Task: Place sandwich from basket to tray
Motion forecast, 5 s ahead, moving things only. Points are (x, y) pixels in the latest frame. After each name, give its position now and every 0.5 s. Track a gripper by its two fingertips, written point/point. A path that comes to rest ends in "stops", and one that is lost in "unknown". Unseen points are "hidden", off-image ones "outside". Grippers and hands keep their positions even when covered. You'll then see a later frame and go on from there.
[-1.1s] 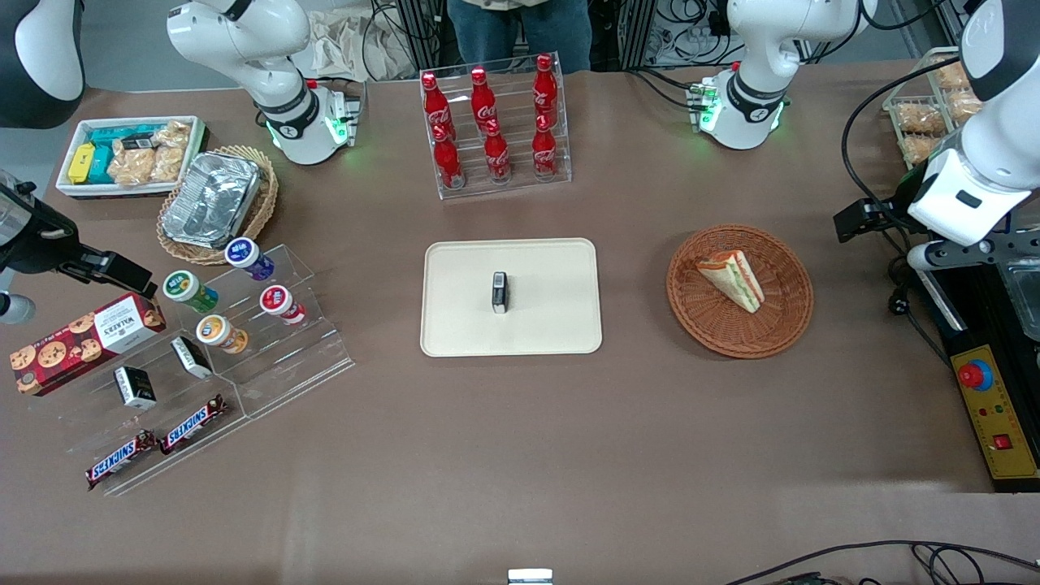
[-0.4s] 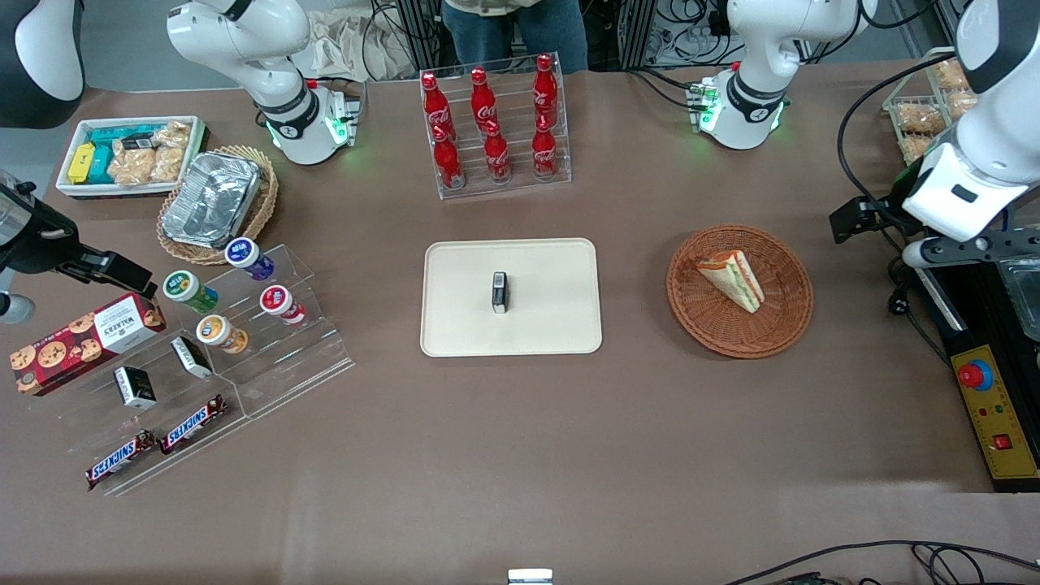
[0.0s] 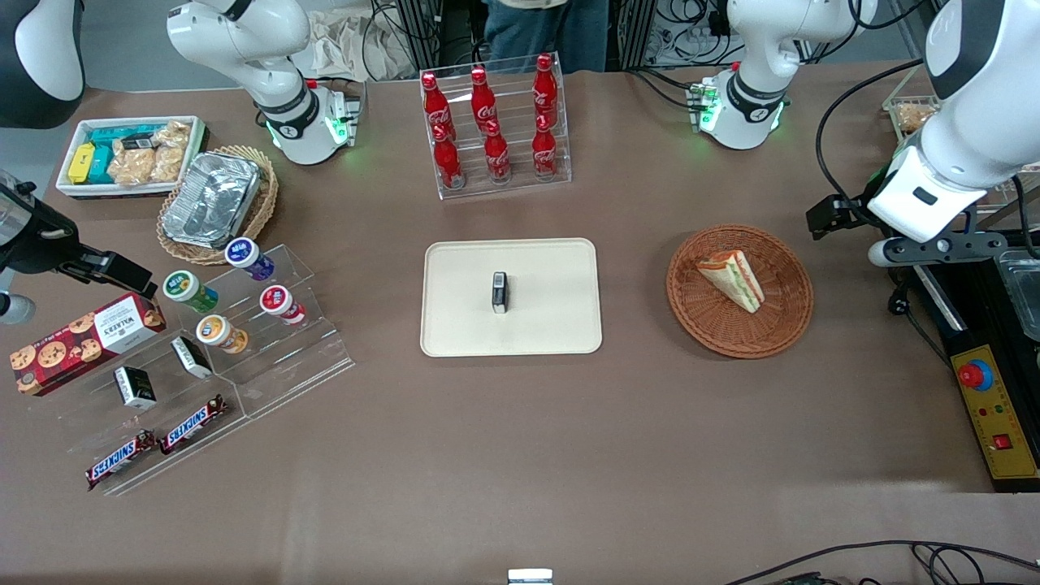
wrapped triangular sandwich: (733, 280) (733, 280) (733, 280) (733, 280) (733, 280) (733, 280) (733, 280) (740, 280) (749, 281) (770, 276) (772, 250)
gripper: (816, 234)/(878, 230) (818, 233)/(881, 228) (805, 235)/(865, 231) (780, 226)/(832, 222) (745, 243)/(788, 229) (728, 271)/(763, 248) (721, 283)/(752, 259) (715, 279)/(739, 261) (727, 278)/(739, 269) (763, 266)/(772, 260) (778, 234)/(790, 230)

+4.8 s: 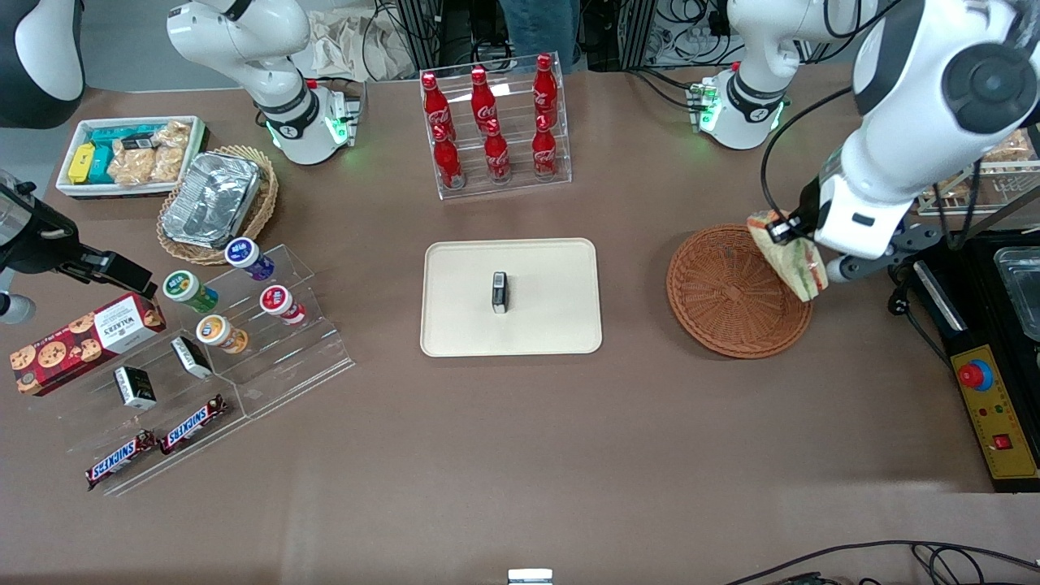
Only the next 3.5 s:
wrapped triangular sandwich: (790, 255) (748, 244) (656, 245) (596, 279) (580, 293) (575, 297) stops
gripper: (781, 242)/(792, 237) (742, 226)/(754, 223) (645, 216)/(657, 216) (583, 254)/(593, 255) (570, 272)/(579, 273) (565, 279)/(577, 280) (565, 287)/(606, 289) (639, 289)/(689, 288)

